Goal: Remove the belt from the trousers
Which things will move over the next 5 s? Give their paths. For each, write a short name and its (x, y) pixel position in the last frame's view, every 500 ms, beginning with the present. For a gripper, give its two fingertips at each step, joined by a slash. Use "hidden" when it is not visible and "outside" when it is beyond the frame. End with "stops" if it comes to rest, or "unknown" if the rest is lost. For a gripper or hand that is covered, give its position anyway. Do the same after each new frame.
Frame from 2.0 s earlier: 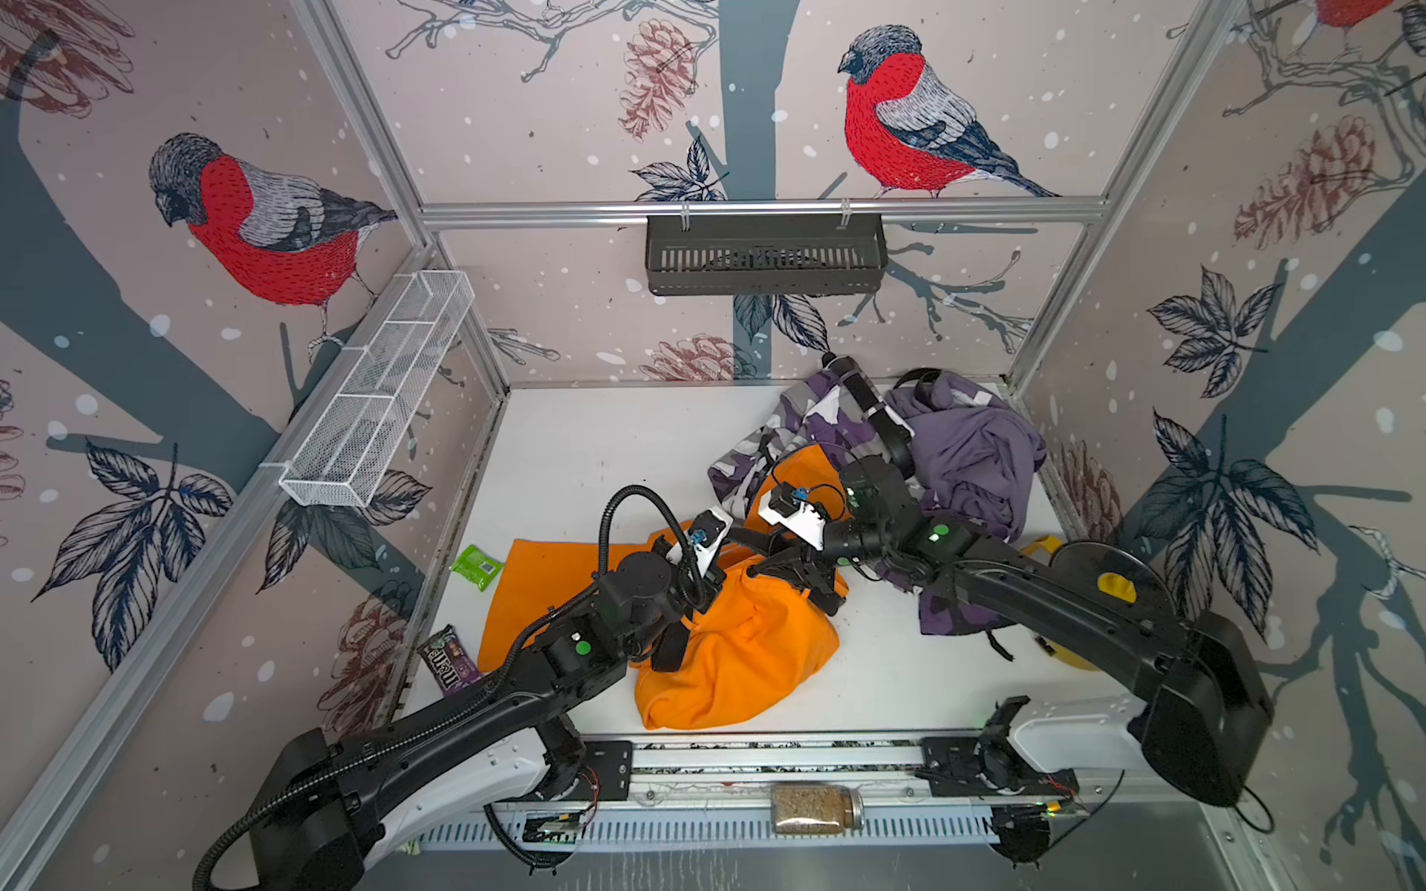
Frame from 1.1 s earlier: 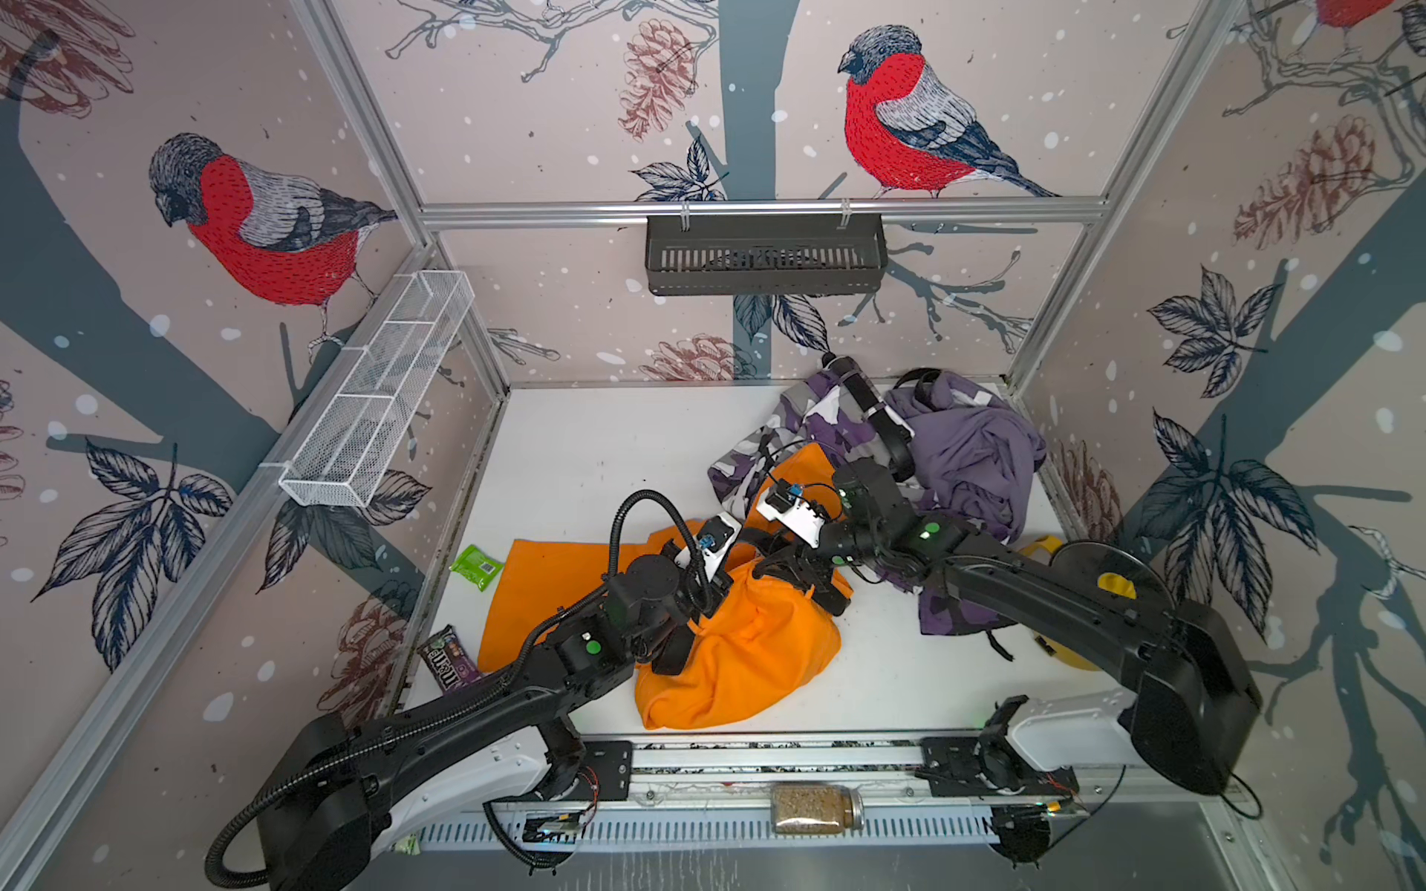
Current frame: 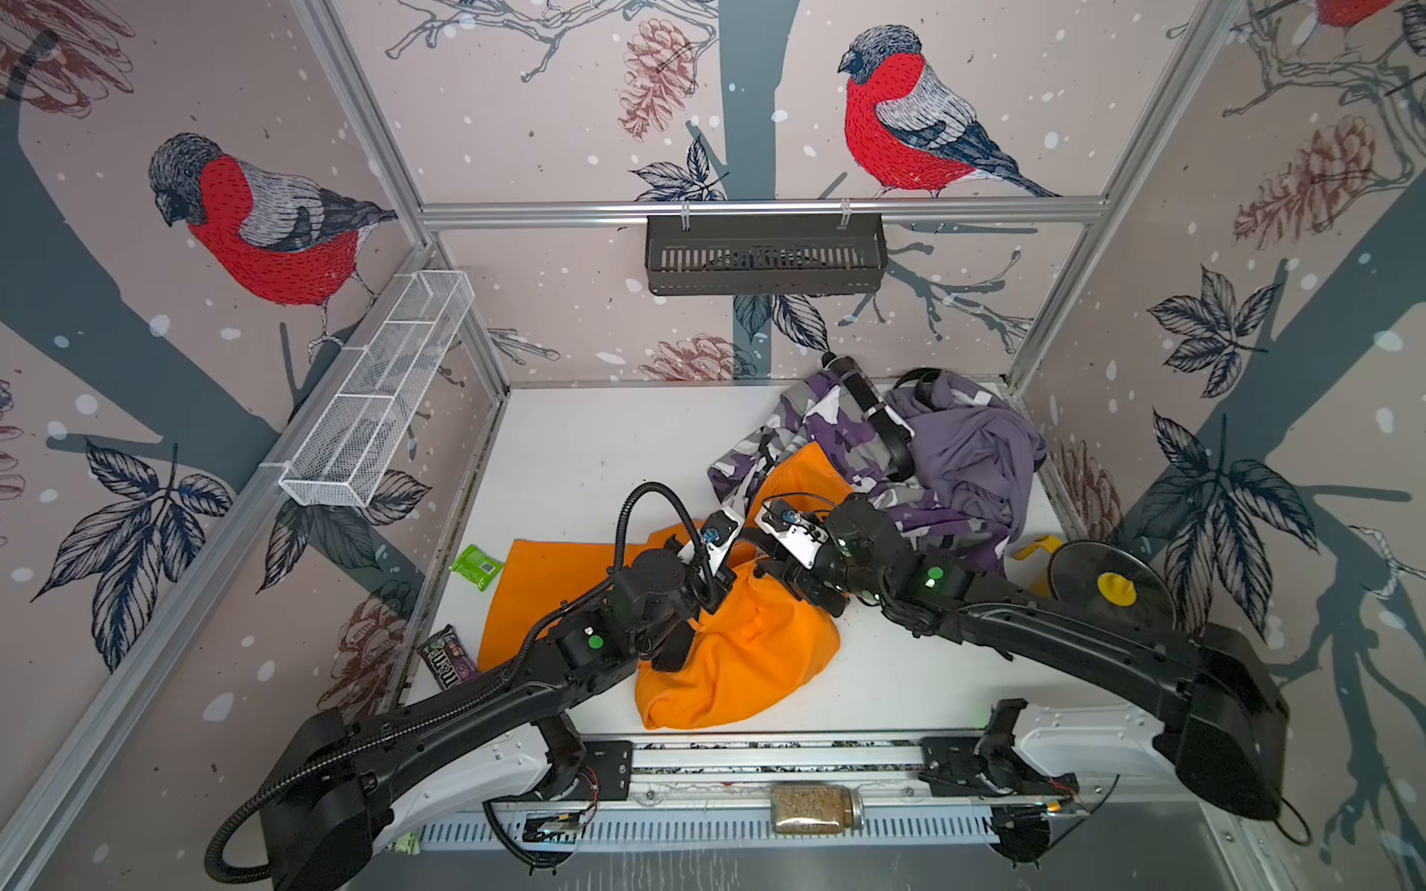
long black belt: (742, 577) (743, 574) (744, 571) (757, 535) (767, 535) (763, 548) (755, 561) stops
robot's left gripper: (732, 533)/(736, 536) (733, 534)/(736, 537) (735, 533)/(738, 536) (736, 509)/(739, 513) (760, 485)/(770, 501) (764, 492)/(775, 514) (726, 506)/(729, 510) (733, 556)/(737, 559) (736, 557)/(739, 560) (747, 539)/(750, 542) (750, 535)/(753, 538)
robot's right gripper: (759, 563)/(778, 531) (768, 551)/(781, 528) (781, 551)/(790, 529) (786, 527)/(790, 502) (777, 529)/(781, 504) (774, 532)/(779, 507) (769, 536)/(773, 513) (767, 573)/(770, 552) (772, 580)/(787, 533) (764, 569)/(779, 524) (761, 568)/(776, 523)

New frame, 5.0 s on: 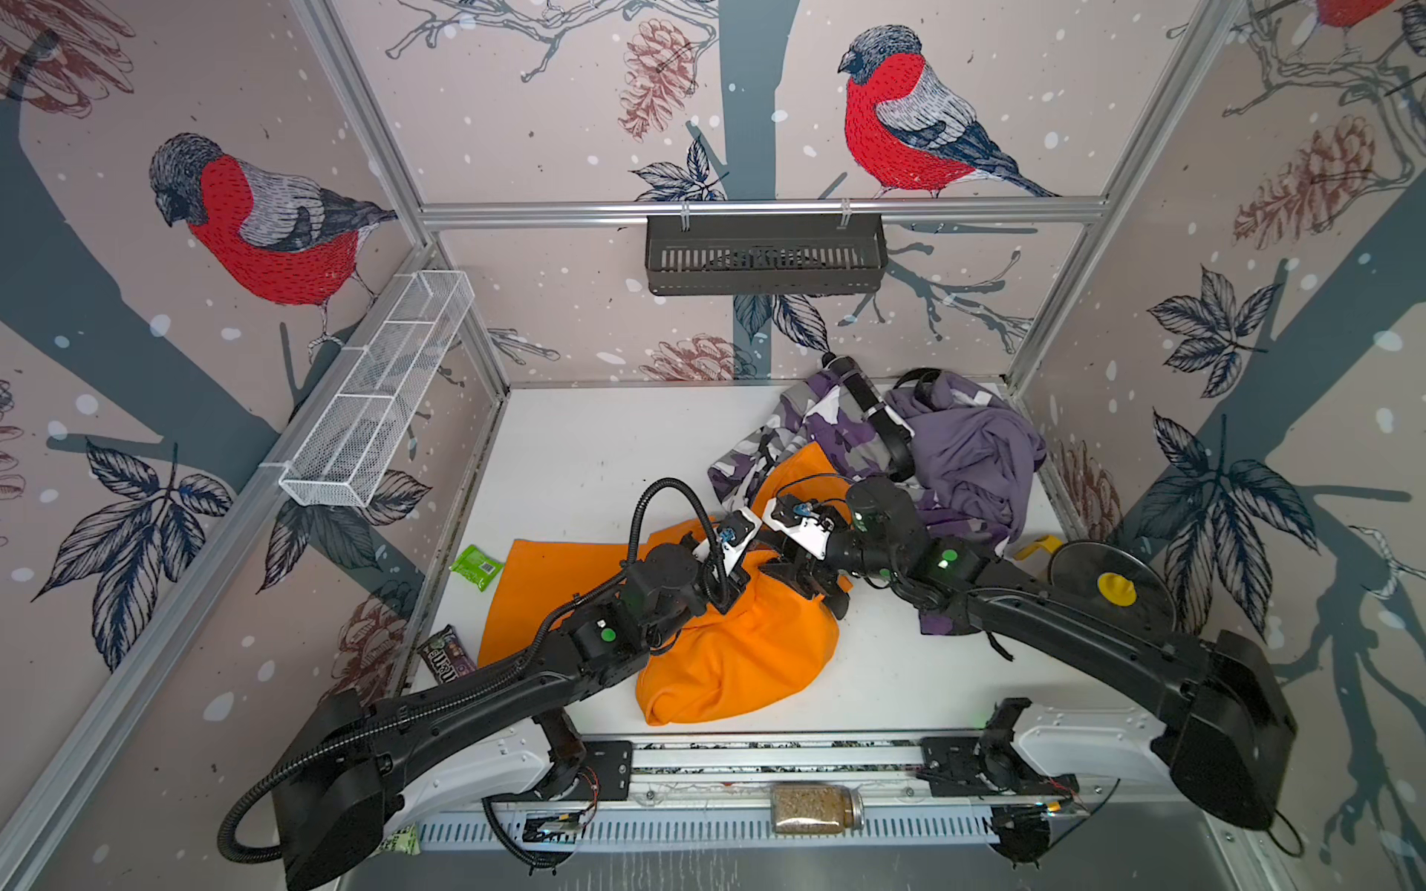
robot's left gripper: (750, 535)/(753, 538) (747, 532)/(750, 535) (746, 531)/(750, 534) (746, 538)/(750, 541) (749, 542)/(752, 545) (751, 541)/(755, 544) (750, 538)/(754, 541) (723, 538)/(726, 541) stops
robot's right gripper: (761, 568)/(776, 523) (762, 559)/(776, 527) (765, 555)/(775, 530) (773, 553)/(784, 529) (782, 553)/(791, 530) (787, 546)/(798, 527) (791, 544)/(800, 527) (780, 555)/(805, 518) (760, 554)/(785, 509) (752, 551)/(770, 509) (753, 541)/(760, 519)

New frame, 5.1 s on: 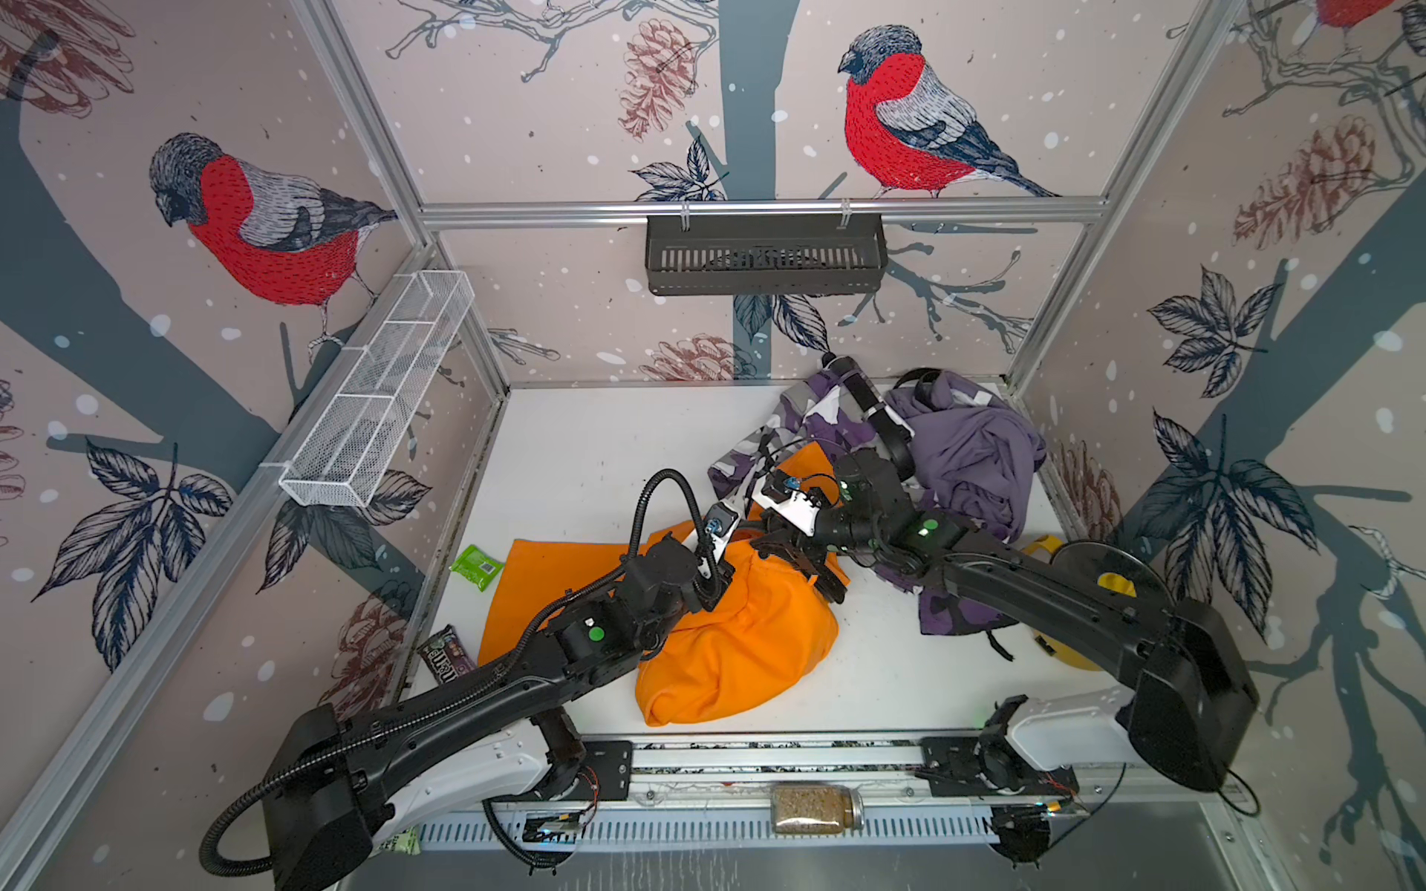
orange trousers: (693, 608) (693, 606) (688, 604) (689, 599) (699, 586) (702, 585) (702, 586) (702, 588) (691, 584) (691, 588) (733, 585)
long black belt: (746, 557) (742, 552) (699, 537) (689, 525) (738, 499) (758, 492) (759, 491) (760, 490) (688, 492) (680, 515) (707, 488)
robot's left gripper: (723, 532)/(727, 534) (708, 528)/(712, 530) (647, 509)/(652, 510) (612, 497)/(617, 497) (668, 449)/(730, 463) (788, 528)/(796, 531) (777, 480)/(828, 499) (787, 463)/(789, 463) (675, 462)/(679, 464) (670, 499)/(673, 500) (690, 344)/(694, 346)
robot's right gripper: (755, 540)/(762, 520) (781, 535)/(790, 515) (786, 541)/(795, 522) (798, 547)/(806, 532) (811, 427)/(817, 422) (815, 410)/(821, 406) (797, 417)/(803, 412) (787, 418)/(794, 413) (831, 510)/(869, 492) (721, 597)/(742, 580) (830, 415)/(832, 415)

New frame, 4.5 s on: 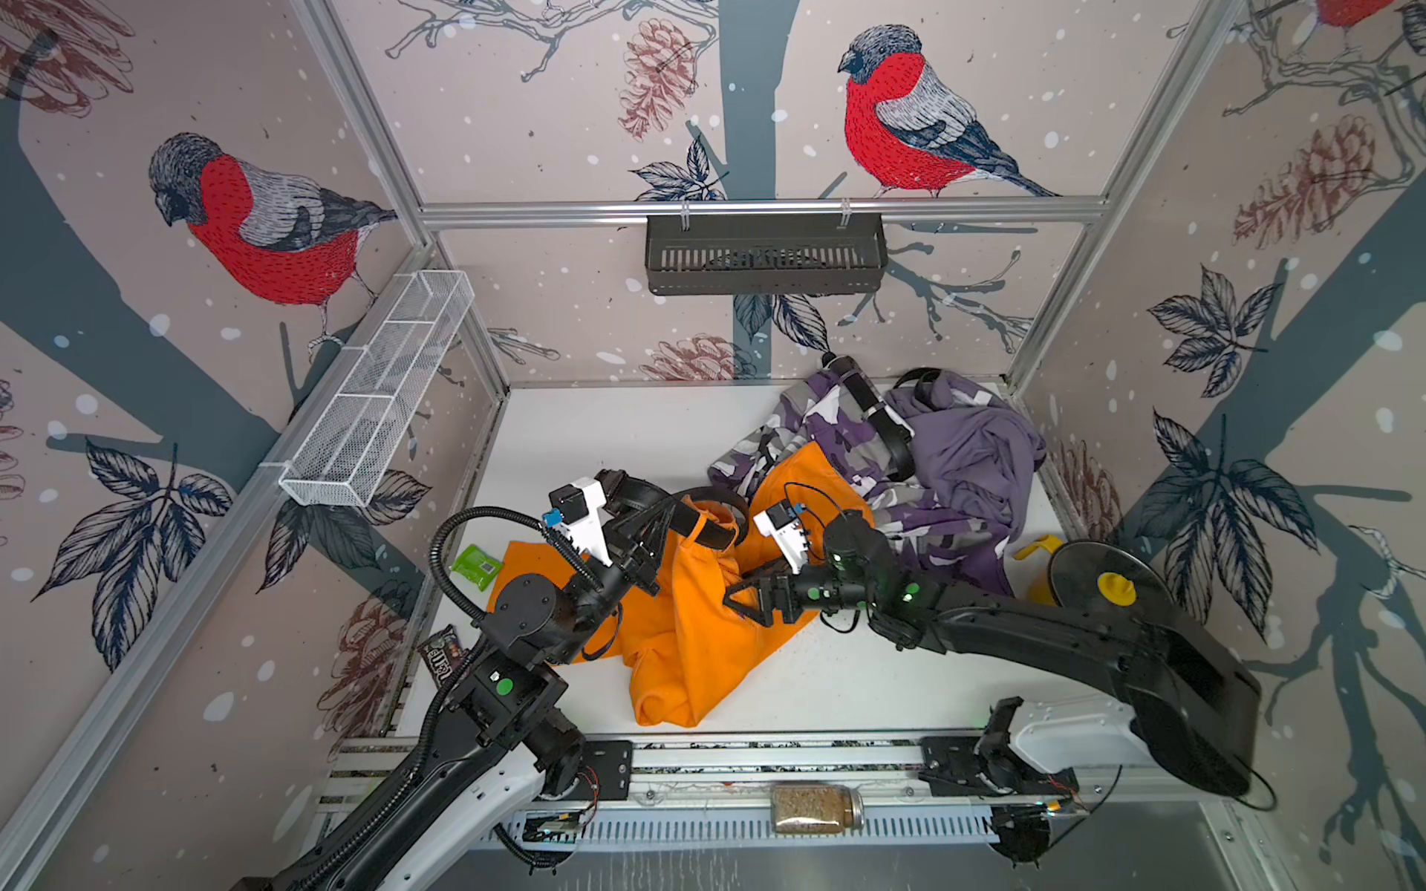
orange trousers: (691, 588) (733, 585) (774, 582) stops
long black belt: (680, 515) (707, 488) (733, 461) (756, 455) (775, 463) (770, 478) (766, 476) (758, 446) (727, 427) (683, 426) (639, 426)
robot's left gripper: (670, 499)/(673, 500) (690, 345)/(694, 346) (581, 387)/(585, 387) (558, 457)/(561, 456) (594, 502)/(649, 485) (788, 434)/(842, 471) (858, 429)/(869, 438) (722, 413)/(726, 415) (614, 400)/(618, 400) (545, 402)/(549, 400) (592, 321)/(596, 321)
robot's right gripper: (721, 597)/(742, 580) (830, 415)/(831, 415) (970, 500)/(972, 501) (1007, 508)/(1009, 509) (965, 473)/(967, 473) (935, 476)/(937, 476) (934, 475)/(936, 475) (971, 474)/(974, 474) (987, 473)/(989, 473) (1059, 480)/(1061, 481) (968, 472)/(970, 472)

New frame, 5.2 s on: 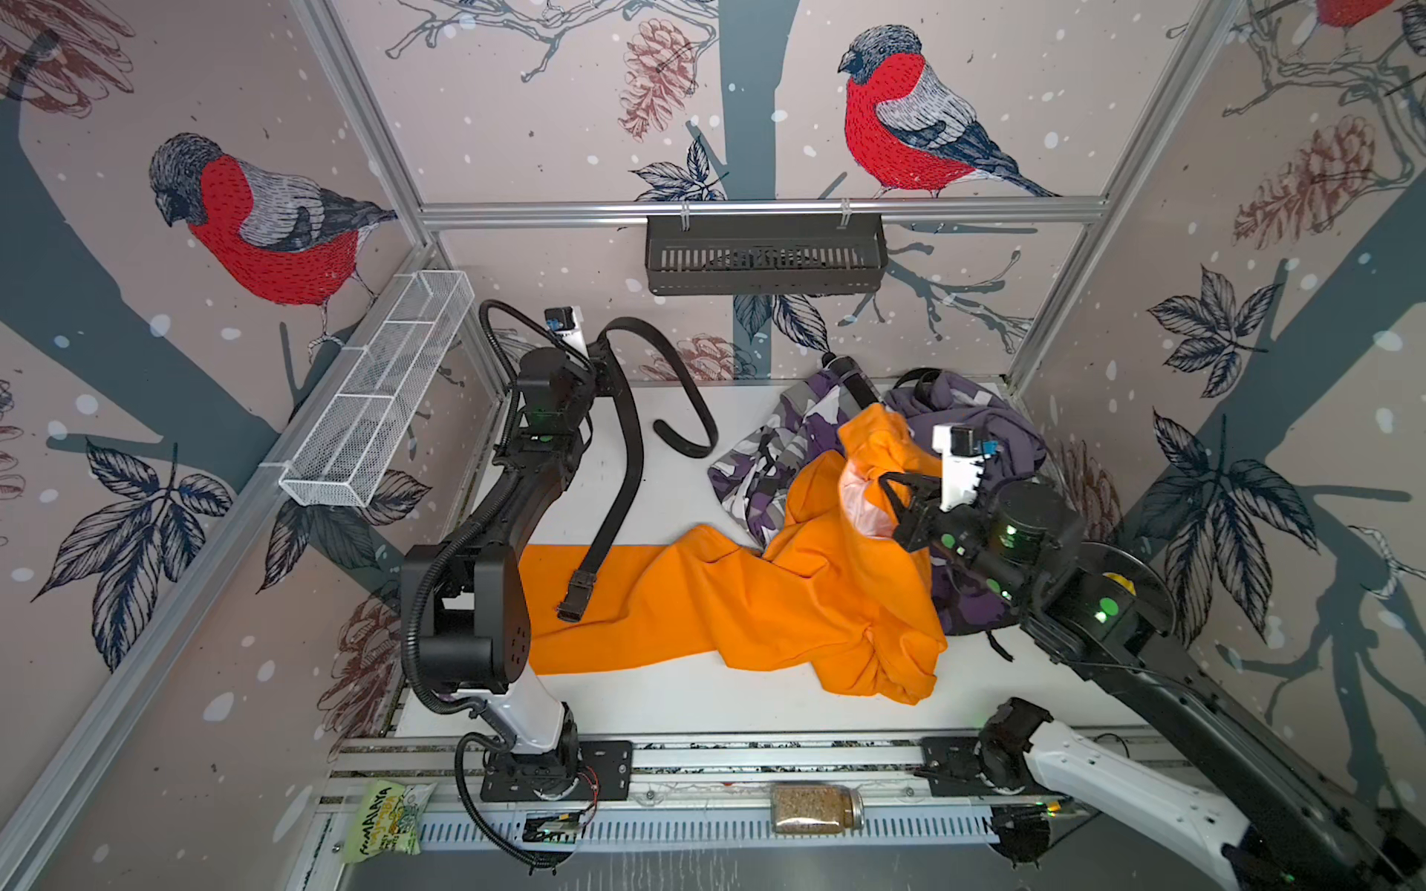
orange trousers: (771, 577) (733, 569) (707, 562) (700, 560) (683, 552) (655, 538) (618, 519) (592, 517) (581, 517) stops
long black belt: (639, 434) (638, 447) (636, 455) (635, 454) (633, 454) stops
purple camouflage trousers: (873, 503) (873, 503) (873, 503) (873, 503) (873, 503) (873, 503) (873, 503) (873, 503) (873, 503) (863, 503) (845, 540)
black belt with silver buckle: (873, 414) (873, 414) (873, 414) (873, 414) (873, 414) (873, 414) (873, 414) (873, 414) (873, 414) (845, 410) (804, 493)
robot's left gripper: (605, 342)/(609, 341) (574, 394)/(626, 383) (576, 493)/(627, 479) (691, 511)/(745, 517) (741, 566)/(786, 592) (661, 514)/(664, 514) (490, 336)/(494, 336) (530, 366)/(581, 361) (592, 444)/(651, 435) (588, 473)/(648, 463) (558, 464)/(620, 448)
robot's right gripper: (884, 472)/(885, 471) (743, 436)/(744, 435) (644, 400)/(671, 393) (742, 422)/(796, 413) (834, 434)/(891, 432) (838, 438)/(893, 438) (846, 451)/(901, 453) (884, 423)/(937, 432) (850, 418)/(893, 417) (829, 398)/(833, 396) (746, 593)/(749, 589)

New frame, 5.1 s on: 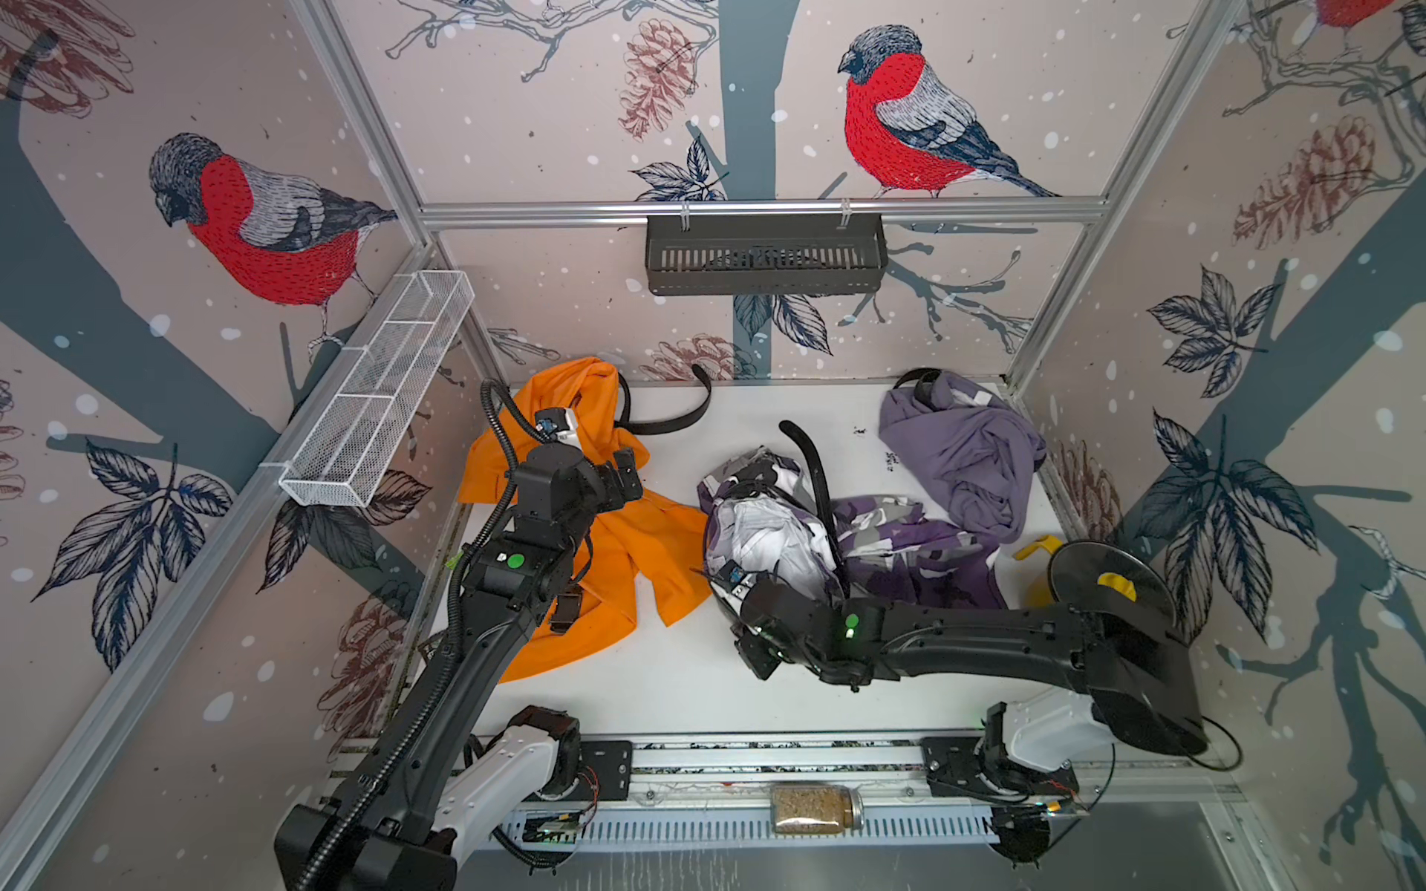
purple camouflage trousers: (840, 557) (838, 572) (834, 572) (828, 569) (829, 591) (827, 591) (832, 592) (831, 579) (826, 543) (829, 526) (829, 523)
black belt with silver buckle: (793, 530) (780, 557) (774, 559) (762, 559) (748, 553) (741, 539) (742, 537) (744, 531) (722, 523) (704, 529) (698, 530)
robot's left gripper: (569, 466)/(630, 452) (689, 464)/(746, 479) (717, 516)/(752, 528) (648, 542)/(676, 544) (676, 503)/(702, 506) (693, 445)/(743, 457) (720, 540)/(765, 568) (735, 582)/(768, 603) (743, 519)/(748, 521) (722, 547)/(726, 550) (715, 547)/(719, 551)
robot's right gripper: (733, 630)/(738, 624) (791, 651)/(832, 627) (844, 597)/(881, 606) (808, 546)/(845, 543) (762, 623)/(782, 615) (778, 548)/(816, 545) (822, 592)/(869, 584) (820, 574)/(857, 571) (820, 501)/(853, 501) (793, 500)/(832, 484) (753, 500)/(764, 498)

